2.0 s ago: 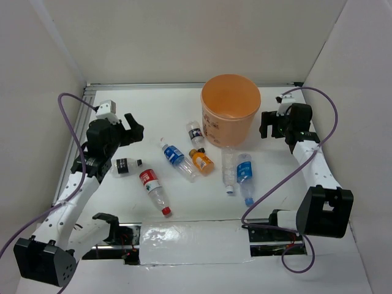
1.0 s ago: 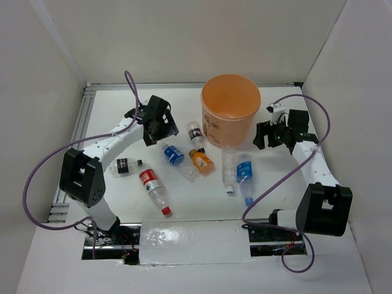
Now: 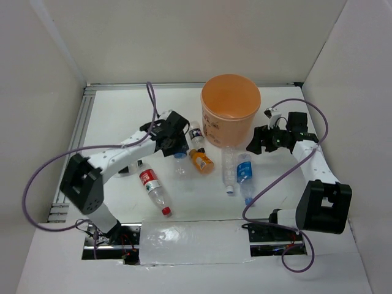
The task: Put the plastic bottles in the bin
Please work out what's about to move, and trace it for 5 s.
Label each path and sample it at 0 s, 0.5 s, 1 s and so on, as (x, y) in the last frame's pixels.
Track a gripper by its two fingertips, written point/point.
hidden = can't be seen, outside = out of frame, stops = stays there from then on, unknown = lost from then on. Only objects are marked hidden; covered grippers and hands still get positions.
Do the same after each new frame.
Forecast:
blue-label bottle with white cap: (179, 159) (206, 56) (227, 86) (226, 115) stops
blue-label bottle with blue cap: (246, 178) (246, 178) (246, 178) (245, 179) (264, 162) (274, 98) (227, 73) (216, 101) (217, 103) hidden (222, 104)
small orange bottle: (202, 161) (202, 161) (202, 161) (202, 161) (202, 161) (202, 161) (202, 161) (202, 158) (208, 134) (235, 78) hidden
robot's left gripper: (174, 152)/(185, 149) (202, 52)/(216, 49) (218, 76)/(238, 77) (206, 84)/(228, 86) (177, 145)/(197, 145) (189, 160)/(208, 155) (192, 164)/(211, 159) (202, 163)/(205, 162) (199, 126)/(208, 126) (226, 89)/(243, 90) (201, 100)/(223, 101)
robot's right gripper: (247, 148)/(260, 144) (245, 159)/(253, 154) (247, 161)/(256, 157) (239, 169)/(248, 167) (259, 155)/(262, 155) (280, 82)/(284, 79) (223, 72)/(228, 62) (238, 96)/(250, 80) (245, 144)/(256, 137) (233, 153)/(244, 153) (224, 173)/(238, 178)

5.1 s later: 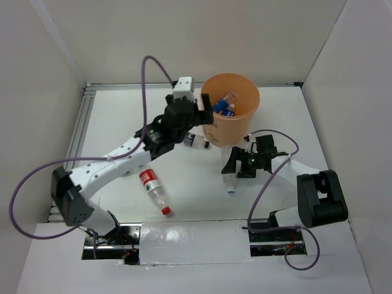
clear unlabelled bottle: (228, 170) (223, 166) (193, 126) (215, 86) (216, 102) (213, 103) (213, 103) hidden (212, 105) stops
red-label bottle with red cap: (154, 189) (154, 189) (154, 189) (154, 188) (163, 171) (196, 110) (229, 78) (236, 105) (239, 107) stops
small black-label bottle: (193, 141) (192, 139) (192, 139) (192, 139) (192, 139) (192, 139) (192, 139) hidden (197, 143) (198, 147) (201, 132)
robot's left gripper: (190, 107)/(212, 107) (146, 175)/(165, 167) (141, 195)/(161, 185) (146, 195)/(165, 187) (154, 194)/(167, 190) (192, 107)/(206, 106) (222, 75)/(240, 75) (221, 78)/(242, 79) (175, 93)/(198, 95) (131, 139)/(151, 131) (129, 164)/(141, 146)
robot's right gripper: (222, 172)/(236, 176) (218, 173)/(227, 173) (195, 142)/(198, 131) (215, 85)/(225, 74) (237, 94)/(247, 81) (243, 147)/(246, 138) (224, 173)/(224, 153) (191, 169)/(191, 150) (170, 141)/(174, 124) (185, 145)/(189, 133) (181, 154)/(183, 142)

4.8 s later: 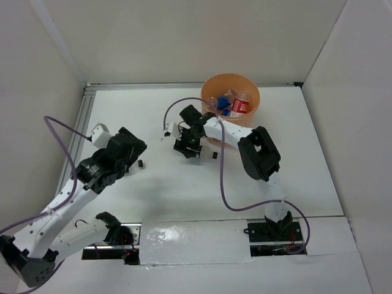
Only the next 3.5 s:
small black-label bottle: (200, 151) (203, 99) (221, 101) (225, 109) stops
small black-label bottle: (125, 166) (125, 166) (125, 166) (125, 164) (127, 156) (193, 72) (227, 103) (225, 105)
robot's left gripper: (127, 157)/(142, 142) (125, 171)/(134, 150) (127, 178)/(135, 159) (125, 177)/(133, 161) (131, 163)/(136, 155) (200, 82)/(208, 79) (220, 94)/(239, 93) unknown
robot's right gripper: (187, 157)/(188, 145) (178, 101)/(182, 87) (211, 81)/(223, 65) (232, 112)/(240, 96) (257, 132)/(265, 121) (260, 154)/(261, 153) (259, 160)/(271, 152) unknown

